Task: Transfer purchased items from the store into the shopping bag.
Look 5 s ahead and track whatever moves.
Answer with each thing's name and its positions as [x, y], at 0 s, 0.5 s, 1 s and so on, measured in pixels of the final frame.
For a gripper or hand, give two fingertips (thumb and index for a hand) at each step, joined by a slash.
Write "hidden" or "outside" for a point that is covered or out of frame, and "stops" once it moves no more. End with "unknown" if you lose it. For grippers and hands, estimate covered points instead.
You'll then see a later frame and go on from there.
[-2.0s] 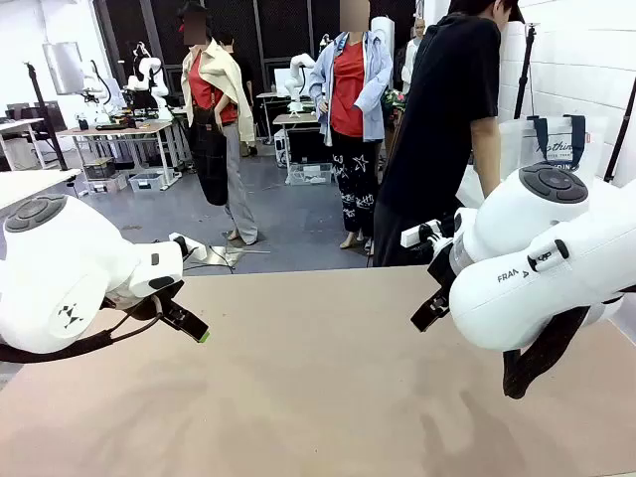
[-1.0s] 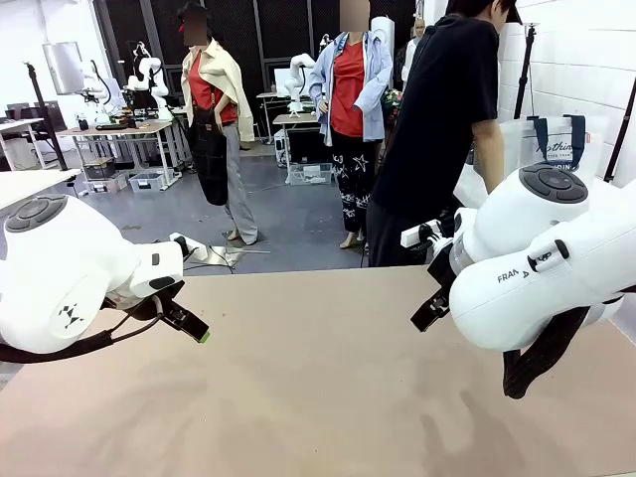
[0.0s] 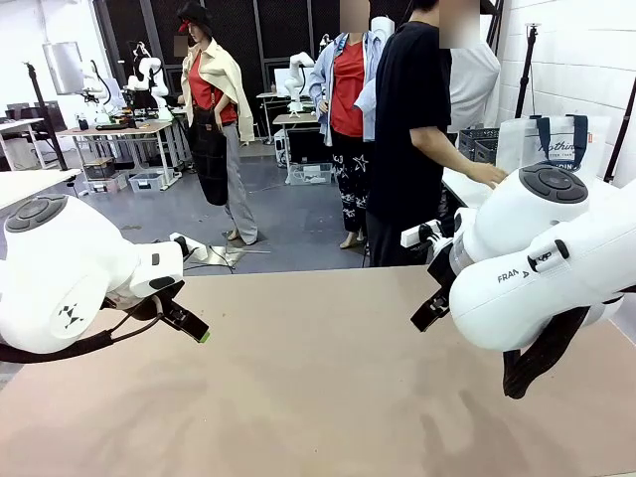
translucent shopping bag with navy handles: [552, 162] [540, 158] [501, 150] [452, 171] [371, 226] [344, 268] [341, 278] stops
hand on the left: [501, 172]/[510, 181] [493, 161]/[500, 171] [456, 158]/[463, 165] [406, 174]/[412, 182] [337, 205]/[338, 221] [316, 235]/[313, 251] [313, 238]/[308, 252] [308, 243]/[303, 253] [312, 236]/[307, 246] [319, 248]/[314, 260] outside
hand on the right: outside outside [459, 161]/[467, 172] [423, 182]/[433, 197] [387, 225]/[398, 250] [376, 264]/[381, 287] [385, 229]/[388, 255] [419, 233]/[422, 248] [429, 236]/[432, 248] outside [391, 196]/[396, 204]

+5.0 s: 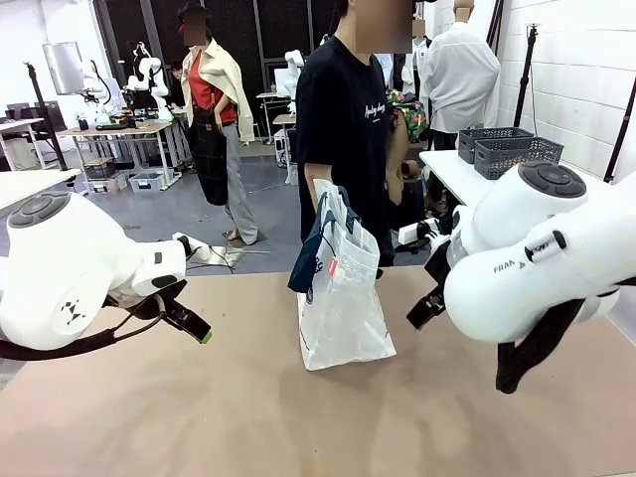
dark gray plastic basket: [518, 158] hidden [518, 158] [518, 158] [518, 158] [520, 155] [529, 145] [538, 134] [532, 164] [514, 213] [513, 262]
brown spiral notebook: hidden hidden hidden hidden hidden hidden hidden hidden hidden [500, 240] [501, 261]
roll of clear yellowish tape: hidden hidden hidden hidden hidden hidden hidden hidden hidden [530, 244] [536, 281]
hand on the left: outside [417, 248]/[408, 263] [454, 197]/[444, 211] outside [491, 166]/[502, 170] [493, 160]/[503, 165] [496, 151]/[506, 158] [498, 142]/[509, 150] [480, 160]/[487, 172] [450, 190]/[451, 208] [444, 218]/[441, 241]
hand on the right: [391, 196]/[396, 204] outside outside outside [476, 161]/[483, 172] [480, 160]/[483, 172] outside outside outside [465, 188]/[481, 202] [475, 206]/[490, 222]
robot's left gripper: [206, 340]/[175, 320] [212, 308]/[182, 288] [244, 262]/[212, 246] [258, 250]/[225, 237] [291, 223]/[252, 222] [298, 219]/[259, 218] [316, 211]/[276, 213] [332, 215]/[292, 223] [339, 220]/[299, 229] [343, 207]/[303, 218] [342, 215]/[303, 225]
robot's right gripper: [446, 303]/[413, 326] [445, 262]/[411, 281] [456, 192]/[422, 208] [447, 181]/[413, 197] [415, 159]/[379, 171] [409, 153]/[373, 165] [393, 160]/[357, 169] [375, 177]/[341, 181] [367, 190]/[333, 193] [368, 199]/[334, 201] [368, 201]/[333, 203]

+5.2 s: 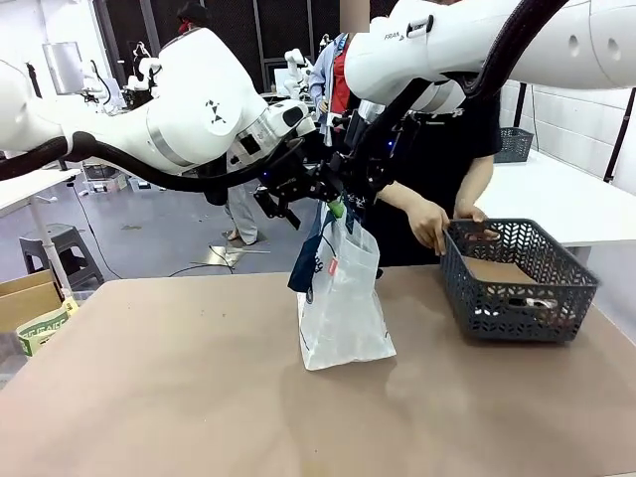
translucent shopping bag with navy handles: [341, 278] [341, 278] [340, 278] [338, 277] [329, 273] [314, 267] [312, 270] [312, 274] [315, 279] stops
dark gray plastic basket: [518, 281] [519, 297] stops
brown spiral notebook: [502, 275] [505, 295] [505, 295] [506, 282] [500, 224] [459, 202] [436, 201] [419, 201] [409, 203] [409, 197] [408, 192]
roll of clear yellowish tape: [541, 306] [542, 327] [542, 327] [542, 327] [542, 327] [542, 327] [542, 327] [542, 327] [542, 327] [535, 296] [529, 264]
hand on the left: [448, 229]/[443, 253] [444, 244]/[440, 269] [445, 244]/[440, 268] [450, 234]/[441, 260] [465, 200]/[453, 226] [447, 192]/[447, 221] [407, 184]/[411, 203] [382, 179]/[389, 192] [382, 181]/[388, 194] [380, 176]/[384, 191] [379, 172]/[380, 188]
hand on the right: [481, 219]/[497, 236] [475, 233]/[494, 249] [496, 207]/[508, 232] [505, 275]/[545, 282] [506, 202]/[530, 200] [455, 190]/[472, 195] [482, 239]/[504, 250] [500, 279]/[525, 295] [506, 305]/[530, 324] [504, 274]/[524, 288] [503, 242]/[518, 251]
robot's left gripper: [341, 217]/[301, 227] [339, 221]/[300, 231] [332, 229]/[307, 234] [323, 230]/[317, 231] [304, 226]/[303, 226] [258, 227]/[257, 227] [233, 241]/[232, 241] [229, 243]/[228, 243] [228, 250]/[228, 249] stops
robot's right gripper: [368, 204]/[334, 206] [369, 214]/[335, 217] [360, 219]/[339, 222] [349, 221]/[347, 221] [346, 216]/[346, 216] [362, 215]/[361, 216] [377, 219]/[377, 219] [386, 220]/[385, 220] stops

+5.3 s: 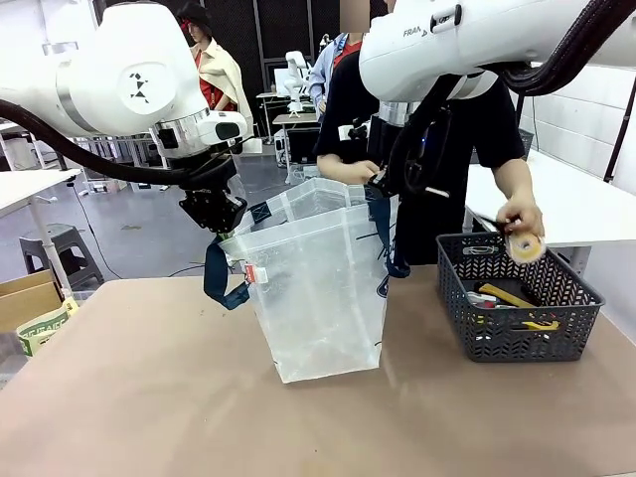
brown spiral notebook: [407, 189] [365, 196] [323, 203] [302, 226] [311, 275] [318, 314] stops
roll of clear yellowish tape: [525, 245] [462, 207] [399, 168] [356, 155] [342, 180] [317, 213] [323, 348] stops
yellow utility knife: [507, 297] [507, 297] [507, 297] [507, 297] [507, 297] [507, 297] [507, 297] [507, 297] [505, 296] [505, 282] [517, 251]
black and pink pen: [536, 301] [536, 301] [536, 301] [536, 301] [536, 301] [536, 301] [536, 301] [536, 301] [524, 300] [515, 290] [529, 259]
bunch of white markers and pens: [485, 302] [485, 302] [485, 302] [485, 302] [485, 302] [485, 302] [485, 302] [485, 302] [488, 300] [489, 295] [487, 280]
hand on the left: [379, 169]/[378, 186] [341, 170]/[333, 190] [304, 171]/[287, 194] [279, 170]/[263, 194] [274, 164]/[271, 189] [275, 164]/[282, 189] [313, 182]/[306, 197] [471, 224]/[468, 236] [488, 283]/[484, 295] [493, 290]/[486, 304] [492, 274]/[484, 292]
hand on the right: [502, 224]/[515, 230] [447, 191]/[454, 199] [393, 159]/[392, 169] [353, 148]/[347, 159] [337, 171]/[326, 179] [320, 200]/[303, 206] [336, 148]/[332, 157] [491, 283]/[530, 294] [493, 283]/[521, 294] [498, 278]/[518, 287] [509, 254]/[527, 263]

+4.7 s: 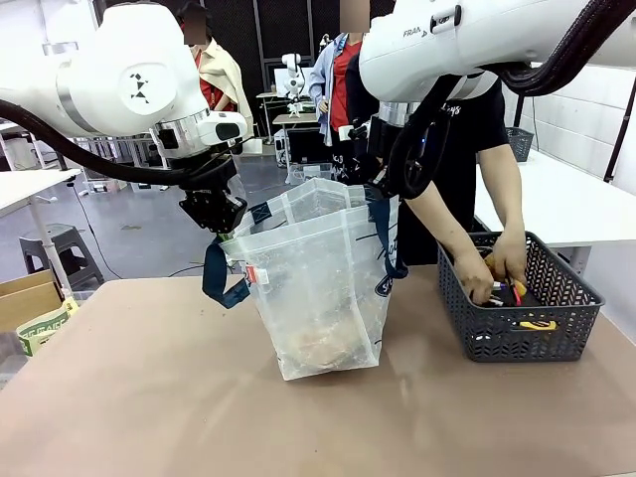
yellow utility knife: [505, 275] [527, 237] [507, 211] [415, 173] [341, 157] [323, 238] [322, 343] stops
black and pink pen: [512, 284] [541, 241] [520, 213] [421, 175] [346, 165] [332, 252] [336, 360] stops
bunch of white markers and pens: [489, 293] [484, 261] [409, 194] [325, 157] [294, 184] [296, 269] [303, 355] stops
small yellow tool: [539, 326] [539, 326] [539, 326] [539, 326] [539, 326] [539, 326] [539, 326] [539, 326] [539, 326] [529, 312] [517, 289]
hand on the left: [494, 287]/[485, 303] [491, 255]/[483, 275] [417, 190]/[413, 210] [336, 154]/[329, 173] [308, 185]/[289, 199] [306, 180]/[288, 193] [315, 142]/[309, 158] [398, 204]/[396, 217] [516, 306]/[506, 320] [515, 314]/[514, 329] [517, 313]/[518, 328]
hand on the right: [500, 275]/[518, 283] [514, 235]/[533, 245] [493, 204]/[512, 217] [410, 169]/[417, 183] [339, 153]/[346, 175] [324, 151]/[329, 169] [370, 177]/[371, 184] [477, 264]/[492, 274] [518, 303]/[538, 316] [507, 295]/[531, 310] [497, 282]/[527, 290]

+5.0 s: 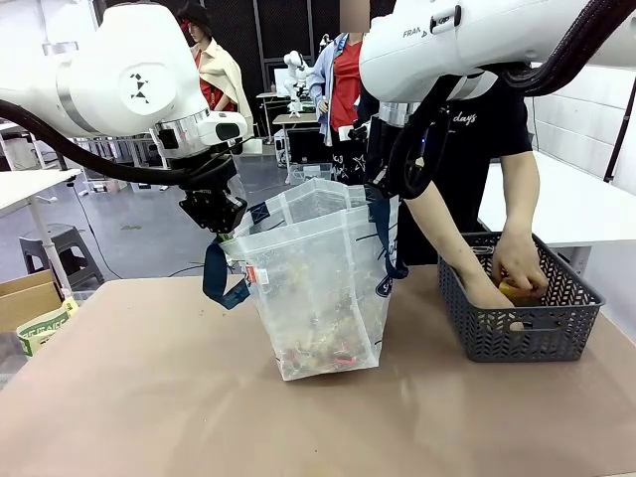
small yellow tool: [517, 289] [513, 263] [511, 225] [443, 175] [340, 165] [316, 207] [303, 355] stops
black stapler: hidden hidden [488, 275] [397, 183] [295, 160] [284, 200] [316, 334] stops
hand on the left: [517, 313]/[518, 328] [522, 309]/[519, 327] [496, 265]/[492, 286] [404, 177]/[399, 200] [310, 154]/[298, 173] [304, 199]/[275, 216] [313, 121]/[301, 134] [324, 194]/[317, 207] outside outside outside
hand on the right: [497, 282]/[527, 290] [495, 255]/[523, 267] [499, 218]/[521, 233] [440, 170]/[444, 187] [336, 157]/[338, 171] [308, 181]/[332, 203] [359, 134]/[356, 145] [442, 243]/[451, 253] [459, 243]/[466, 253] [458, 241]/[470, 252] [457, 236]/[476, 251]

